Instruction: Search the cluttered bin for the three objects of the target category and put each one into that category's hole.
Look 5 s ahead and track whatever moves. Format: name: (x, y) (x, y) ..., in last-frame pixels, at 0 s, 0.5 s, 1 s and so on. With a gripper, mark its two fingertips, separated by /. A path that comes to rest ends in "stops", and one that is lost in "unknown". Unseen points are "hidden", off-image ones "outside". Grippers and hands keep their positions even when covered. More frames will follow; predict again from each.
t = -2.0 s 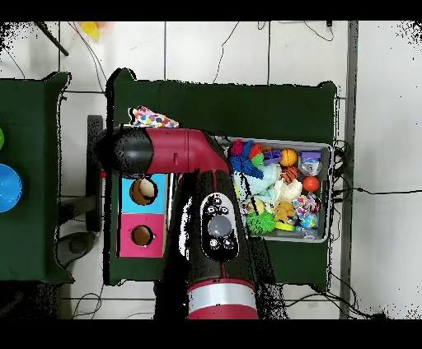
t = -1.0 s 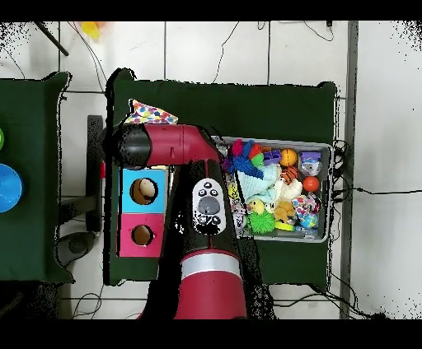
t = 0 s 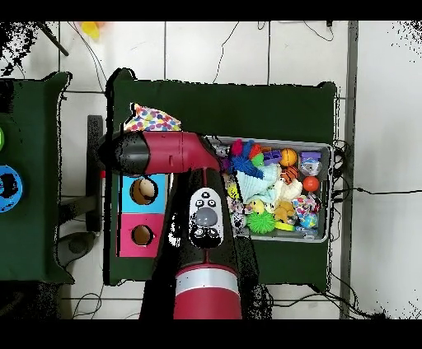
gripper: (154, 145)/(154, 145) (150, 149)/(150, 149) (146, 152)/(146, 152) (154, 147)/(154, 147) (154, 145)/(154, 145) (154, 146)/(154, 146) (145, 143)/(156, 146) (145, 143)/(156, 146) (145, 143)/(156, 146) (146, 144)/(155, 146) (151, 143)/(151, 143)

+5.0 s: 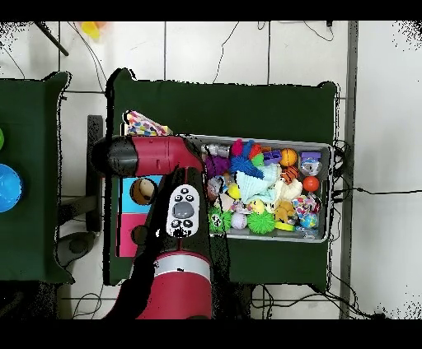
polka-dot cloth: (146, 136) (145, 136) (144, 135) (139, 132) (136, 124) (133, 119) (132, 118) (137, 120) (143, 125) (148, 137) (155, 142)
gripper: (151, 143)/(151, 143) (151, 141)/(151, 141) (150, 141)/(150, 141) (148, 140)/(148, 140) (144, 136)/(144, 136) (137, 136)/(137, 136) (136, 136)/(136, 136) (142, 139)/(142, 139) (146, 146)/(146, 146) (151, 161)/(151, 161) (146, 163)/(161, 169)

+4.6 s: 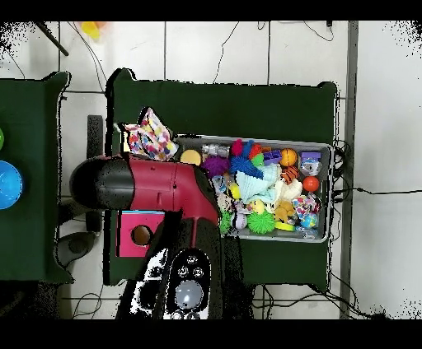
gripper: (152, 163)/(152, 164) (146, 163)/(161, 169) (147, 163)/(161, 169) (151, 163)/(155, 165) (150, 164)/(150, 164) (153, 165)/(153, 165) (153, 163)/(153, 163) (152, 159)/(152, 159) (144, 156)/(144, 156) (142, 136)/(142, 136) (166, 122)/(166, 122)

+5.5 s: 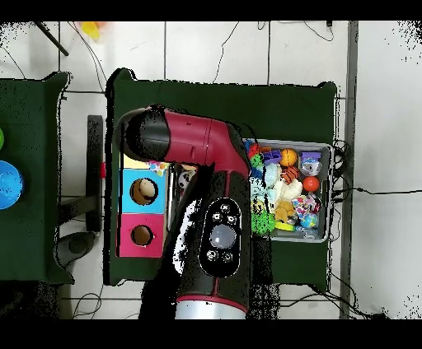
gripper: (179, 118)/(179, 118) (176, 118)/(176, 118) (171, 119)/(171, 119) (167, 119)/(167, 119) (165, 120)/(165, 120) (167, 120)/(167, 120) (165, 123)/(165, 123) (151, 134)/(151, 134) (142, 135)/(142, 135) (155, 137)/(155, 137) (161, 138)/(161, 138)

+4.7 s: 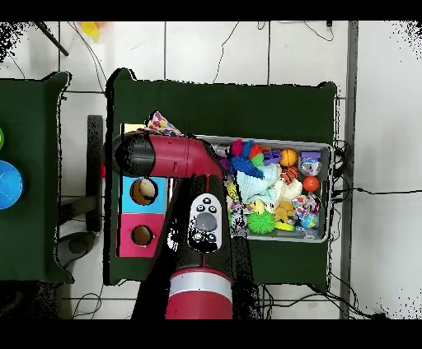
gripper: (160, 140)/(160, 140) (159, 137)/(159, 137) (152, 137)/(152, 137) (150, 137)/(150, 137) (160, 136)/(160, 136) (161, 134)/(161, 134) (147, 137)/(147, 137) (147, 152)/(147, 152) (150, 155)/(150, 155) (149, 156)/(149, 156) (148, 168)/(148, 168)

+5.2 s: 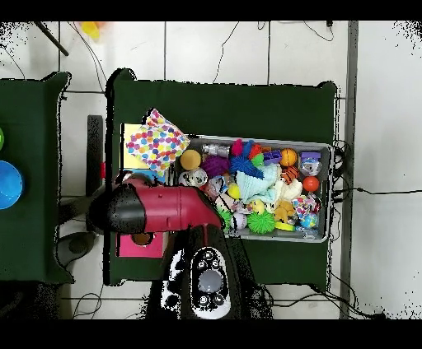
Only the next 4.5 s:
gripper: (148, 175)/(148, 175) (146, 185)/(146, 185) (137, 193)/(137, 193) (136, 192)/(136, 192) (131, 194)/(131, 194) (129, 180)/(129, 180) (131, 176)/(131, 176) (133, 178)/(133, 178) (133, 171)/(133, 171) (133, 169)/(133, 169)

